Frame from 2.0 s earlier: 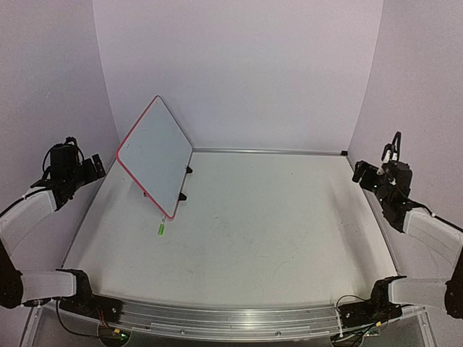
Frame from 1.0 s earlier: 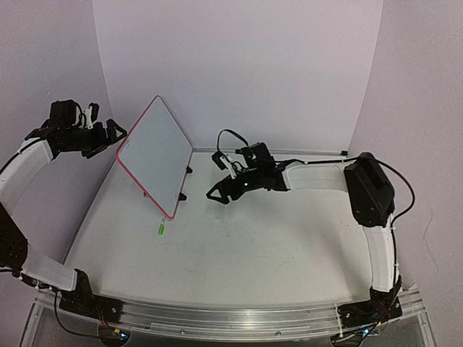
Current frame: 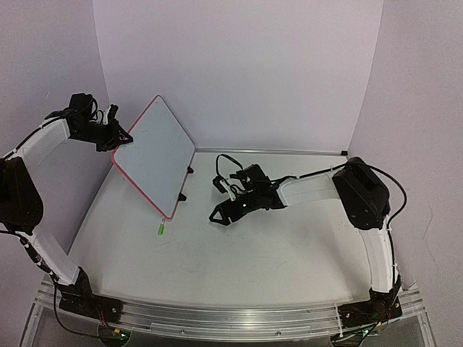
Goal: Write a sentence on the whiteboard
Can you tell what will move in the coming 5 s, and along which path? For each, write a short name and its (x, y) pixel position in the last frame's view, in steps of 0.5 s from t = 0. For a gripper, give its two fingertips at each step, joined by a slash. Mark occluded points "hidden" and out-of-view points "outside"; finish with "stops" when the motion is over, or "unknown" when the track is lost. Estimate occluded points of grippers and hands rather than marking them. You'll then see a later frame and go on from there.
red-framed whiteboard: (158, 155) (163, 155) (182, 157) (205, 175) (209, 178) (210, 179) (210, 179) (209, 175) (237, 168) (257, 166) (261, 166)
left gripper: (133, 140)/(130, 140) (138, 138)/(135, 138) (156, 139)/(153, 138) (173, 150)/(171, 149) (178, 151)/(167, 153) (180, 148)/(163, 153) (165, 135)/(156, 137) (155, 133)/(150, 134) (147, 138)/(142, 138) (143, 156)/(139, 156) (149, 180)/(143, 180)
right gripper: (210, 219)/(217, 213) (221, 209)/(229, 203) (231, 202)/(239, 197) (241, 201)/(250, 196) (244, 209)/(253, 202) (245, 215)/(254, 207) (245, 212)/(252, 207) (244, 210)/(248, 207) (258, 213)/(262, 212) (269, 215)/(273, 215) (273, 216)/(278, 216)

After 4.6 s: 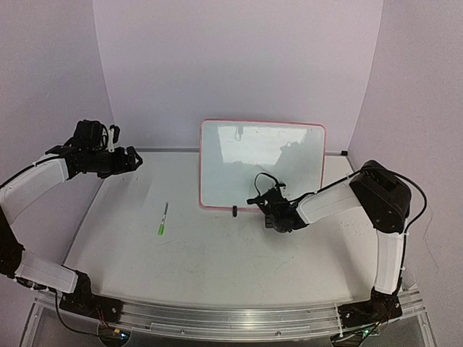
white marker pen: (164, 215) (164, 215) (164, 215) (164, 215) (165, 215) (170, 204) (180, 179) (201, 190) (225, 210) (236, 219) (239, 221)
green marker cap: (161, 230) (161, 230) (161, 230) (161, 230) hidden hidden (170, 190) (186, 204) (206, 222) (215, 231) (218, 233)
left gripper: (143, 162)/(138, 161) (152, 187)/(145, 187) (160, 212)/(151, 212) (166, 231)/(156, 231) (163, 232)/(158, 231) (164, 223)/(160, 222) (168, 200)/(166, 197) (183, 209)/(183, 206) (202, 227)/(202, 223) (211, 235)/(212, 231) (213, 237)/(214, 233)
right gripper: (271, 216)/(276, 216) (273, 216)/(279, 216) (276, 216)/(283, 216) (277, 216)/(286, 215) (278, 215)/(286, 215) (272, 206)/(279, 205) (262, 191)/(266, 188) (251, 201)/(253, 196) (239, 217)/(240, 212) (233, 224)/(233, 219) (231, 226)/(230, 222)

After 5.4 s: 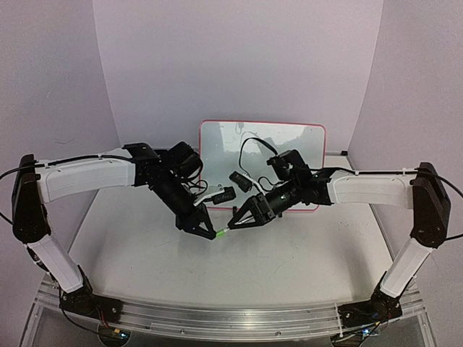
white marker pen: (239, 223) (241, 225) (241, 225) (240, 224) (242, 219) (244, 212) (244, 212) (245, 212) (250, 210) (267, 195) (276, 195)
green marker cap: (218, 233) (220, 236) (219, 236) (219, 235) (220, 228) (221, 220) (223, 220) (223, 221) (224, 220) (205, 226) (206, 232)
left gripper: (214, 238)/(215, 234) (215, 240)/(216, 236) (214, 240)/(215, 236) (217, 243)/(217, 236) (217, 238)/(217, 231) (216, 229)/(216, 224) (219, 230)/(219, 225) (220, 231)/(220, 225) (221, 229)/(221, 223) (204, 234)/(204, 228) (206, 238)/(205, 233)
right gripper: (229, 228)/(229, 224) (230, 228)/(229, 225) (231, 231)/(229, 228) (231, 230)/(230, 226) (234, 223)/(233, 220) (237, 216)/(236, 213) (237, 217)/(236, 213) (237, 217)/(236, 213) (242, 215)/(241, 210) (265, 197)/(264, 193) (272, 197)/(272, 194)

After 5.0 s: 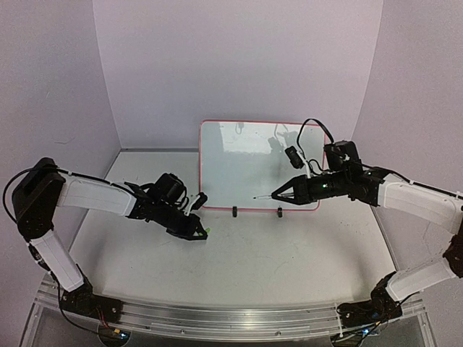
white marker pen: (276, 195) (280, 193) (283, 190) (283, 173) (274, 160) (270, 159) (269, 160) (262, 164) (252, 154) (240, 148) (230, 145)
left gripper: (206, 238)/(205, 233) (207, 241)/(204, 237) (206, 240)/(199, 239) (197, 168)/(194, 164) (201, 155)/(200, 152) (201, 155)/(200, 152) (200, 160)/(199, 156) (203, 165)/(202, 161) (203, 161)/(202, 157) stops
right gripper: (272, 197)/(272, 194) (276, 194)/(276, 191) (278, 191)/(278, 188) (279, 173)/(280, 170) (270, 161)/(271, 157) (266, 159)/(267, 156) (265, 160)/(266, 157) (258, 165)/(259, 161) (249, 154)/(249, 151) (238, 148)/(238, 145) (227, 145)/(227, 142)

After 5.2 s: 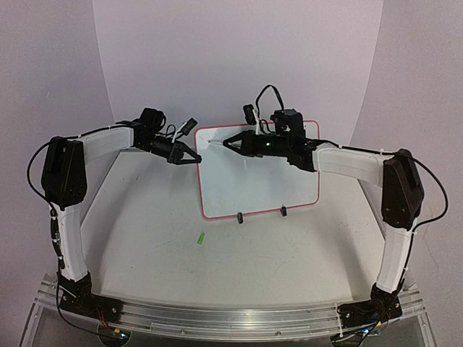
white marker pen: (227, 144) (223, 142) (221, 142) (220, 155) (223, 155) (226, 148) (224, 148) (222, 151) (222, 154) (227, 154) (227, 150)
right gripper: (223, 145)/(224, 142) (219, 142)/(219, 139) (217, 142)/(217, 139) (216, 156)/(216, 153) (220, 156)/(220, 153) (222, 148)/(222, 145) (221, 148)/(221, 145) (218, 152)/(218, 149) (219, 155)/(219, 152) (222, 155)/(223, 152) (224, 151)/(224, 148)

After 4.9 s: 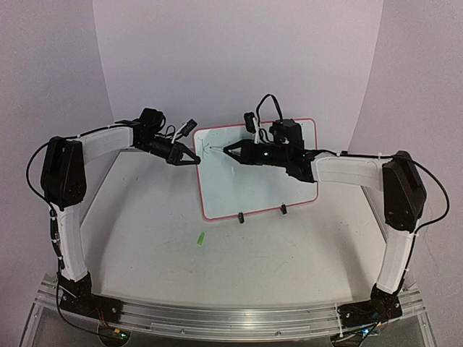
white marker pen: (227, 150) (228, 150) (229, 150) (230, 148) (230, 145) (230, 144) (229, 150) (231, 159) (234, 153) (236, 150) (237, 150)
right gripper: (224, 151)/(224, 148) (224, 151)/(224, 148) (225, 152)/(225, 149) (226, 150)/(226, 147) (226, 146)/(226, 143) (226, 144)/(226, 141) (224, 151)/(224, 148) (227, 160)/(227, 157) (230, 155)/(230, 152) (232, 151)/(232, 148) (233, 152)/(234, 148)

